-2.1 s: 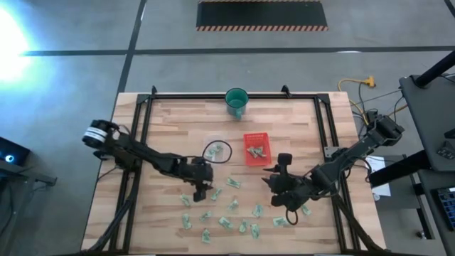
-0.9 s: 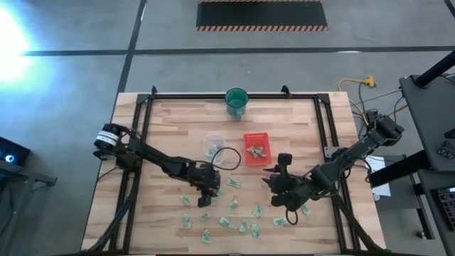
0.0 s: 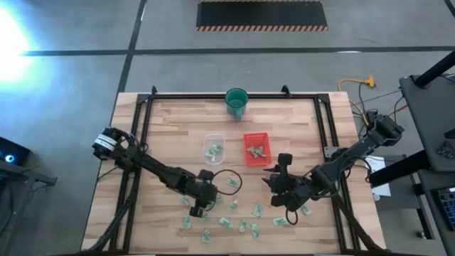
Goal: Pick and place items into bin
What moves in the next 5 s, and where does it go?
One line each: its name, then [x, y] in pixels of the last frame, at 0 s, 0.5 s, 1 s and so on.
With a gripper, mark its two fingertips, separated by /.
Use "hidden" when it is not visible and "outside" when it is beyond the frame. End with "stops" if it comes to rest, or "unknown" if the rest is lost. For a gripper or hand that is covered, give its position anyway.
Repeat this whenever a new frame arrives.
small green paper bill: [216, 196] [216, 196] hidden hidden hidden hidden [217, 152] stops
robot's left gripper: [213, 196]/[211, 202] [213, 199]/[212, 199] [212, 192]/[212, 192] [210, 158]/[210, 158] [210, 145]/[210, 145] [210, 144]/[210, 147] [208, 145]/[209, 150] [199, 157]/[199, 163] [194, 155]/[195, 161] stops
robot's right gripper: [263, 177]/[264, 170] [263, 177]/[264, 170] [263, 177]/[264, 170] [263, 177]/[264, 170] [263, 177]/[264, 169] [263, 177]/[264, 170] [253, 187]/[253, 180] [245, 187]/[244, 180] [232, 181]/[233, 174] stops

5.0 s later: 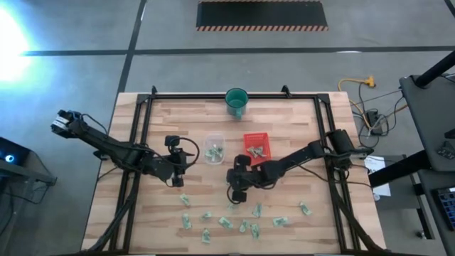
robot's left gripper: [194, 155]/[195, 161] [194, 155]/[195, 161] [194, 155]/[195, 161] [194, 155]/[195, 161] [194, 155]/[195, 161] [194, 155]/[195, 161] [194, 155]/[195, 161] [194, 155]/[195, 161] [194, 155]/[195, 161] [194, 155]/[195, 161] [195, 168]/[195, 174]
robot's right gripper: [230, 181]/[231, 175] [231, 182]/[232, 176] [231, 183]/[232, 177] [231, 183]/[232, 177] [231, 184]/[231, 177] [232, 184]/[232, 179] [231, 182]/[231, 182] [234, 177]/[234, 177] [251, 158]/[251, 158] [255, 153]/[255, 152] [255, 157]/[258, 151]

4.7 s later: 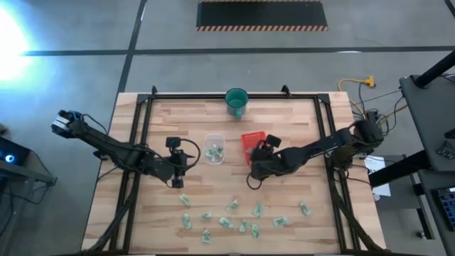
robot's left gripper: [194, 157]/[195, 163] [194, 175]/[193, 181] [185, 194]/[183, 200] [185, 196]/[182, 201] [186, 195]/[183, 201] [186, 196]/[184, 201] [186, 196]/[184, 201] [186, 198]/[186, 201] [196, 190]/[196, 190] [210, 157]/[210, 157] [214, 140]/[214, 140]
robot's right gripper: [255, 154]/[257, 150] [257, 166]/[259, 159] [259, 178]/[260, 172] stops

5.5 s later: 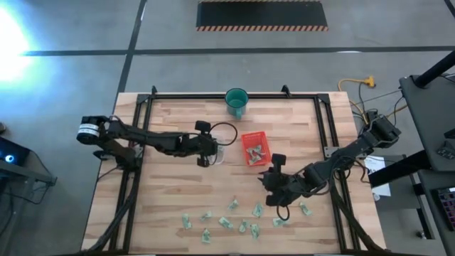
robot's left gripper: [215, 138]/[215, 143] [216, 145]/[216, 150] [215, 149]/[215, 155] stops
robot's right gripper: [259, 177]/[259, 174] [262, 191]/[263, 187] [277, 210]/[276, 206] [295, 211]/[296, 208] [299, 212]/[301, 207] [299, 212]/[303, 204] [300, 208]/[305, 200] [300, 206]/[305, 199] [301, 205]/[303, 201] [301, 204]/[301, 204] [285, 194]/[285, 194]

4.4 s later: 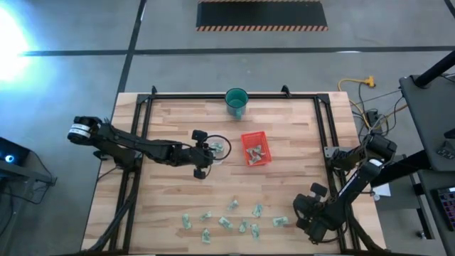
robot's left gripper: [215, 149]/[215, 155] [215, 149]/[215, 155] [216, 149]/[216, 155] [216, 149]/[216, 155] [215, 149]/[215, 155] [215, 149]/[215, 155] [215, 150]/[215, 156] [209, 166]/[208, 172] [207, 189]/[205, 195] [203, 215]/[200, 222] [209, 220]/[207, 226]
robot's right gripper: [302, 204]/[302, 204] [289, 198]/[289, 198] [272, 174]/[272, 174] [262, 151]/[262, 151] [257, 147]/[257, 147] [256, 142]/[256, 142] [256, 144]/[257, 140] [255, 155]/[257, 149] [258, 166]/[259, 160] [259, 167]/[259, 162] [259, 168]/[259, 164]

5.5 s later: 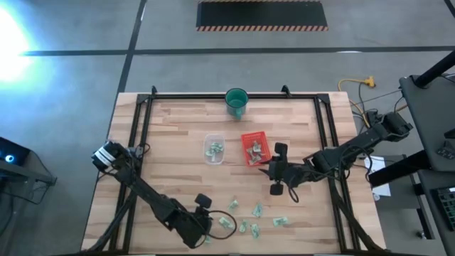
robot's left gripper: [212, 219]/[210, 226] [210, 213]/[209, 219] [209, 212]/[207, 219] [208, 210]/[206, 217] [207, 212]/[206, 212] [206, 191]/[206, 191] [209, 158]/[209, 159] [214, 143]/[214, 143] [214, 141]/[214, 141] [213, 140]/[213, 145] [213, 150]/[213, 155]
robot's right gripper: [259, 168]/[259, 164] [259, 168]/[259, 164] [259, 168]/[259, 164] [259, 168]/[259, 164] [259, 168]/[259, 164] [259, 167]/[259, 164] [259, 167]/[259, 164] [259, 168]/[260, 164] [259, 168]/[260, 164] [260, 174]/[260, 171] [276, 202]/[275, 199]

